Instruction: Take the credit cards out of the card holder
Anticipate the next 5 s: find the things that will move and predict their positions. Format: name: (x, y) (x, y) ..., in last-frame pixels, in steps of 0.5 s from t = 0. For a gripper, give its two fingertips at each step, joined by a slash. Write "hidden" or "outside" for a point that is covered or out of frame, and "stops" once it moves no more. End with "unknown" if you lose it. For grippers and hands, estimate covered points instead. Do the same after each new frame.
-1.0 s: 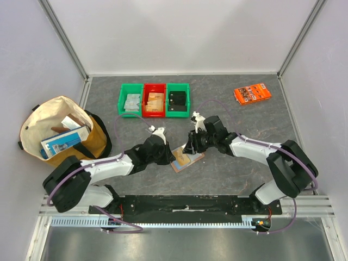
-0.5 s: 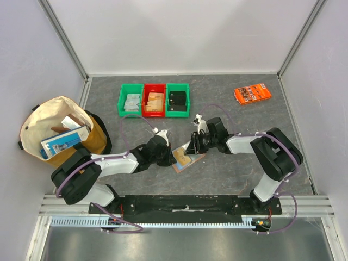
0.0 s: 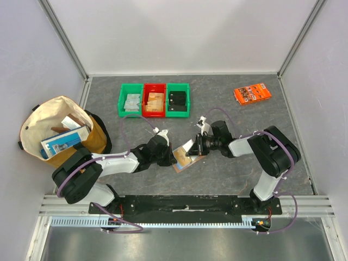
gold credit card: (182, 157) (184, 157) (185, 156) (186, 155) (186, 155) (190, 149) (196, 139) (194, 140) (186, 148) (186, 152) (166, 129)
robot's left gripper: (176, 161)/(176, 161) (177, 159)/(179, 159) (178, 159)/(178, 159) (178, 160)/(178, 160) (178, 160)/(178, 160) (179, 160)/(179, 160) (176, 158)/(181, 159) (171, 128)/(183, 138) (179, 138)/(183, 153) (184, 151)/(184, 151) (171, 130)/(171, 130)
robot's right gripper: (187, 155)/(187, 155) (187, 155)/(187, 155) (187, 155)/(187, 155) (191, 153)/(191, 153) (189, 153)/(191, 153) (191, 152)/(191, 152) (199, 138)/(199, 138) (199, 137)/(199, 137) (189, 149)/(189, 149) (187, 152)/(187, 151) (187, 152)/(192, 137)

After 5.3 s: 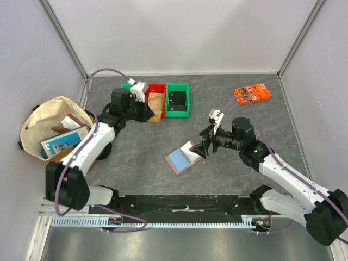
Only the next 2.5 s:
gold credit card: (154, 116) (155, 100) stops
robot's left gripper: (154, 114)/(154, 114) (153, 95)/(153, 95) (157, 105)/(160, 105) (143, 93)/(157, 92) (110, 96)/(129, 95) (90, 134)/(107, 130)
robot's right gripper: (190, 148)/(198, 134) (193, 144)/(203, 130) (193, 143)/(203, 130) (196, 140)/(208, 128) (223, 127)/(242, 123) (254, 126)/(275, 128)

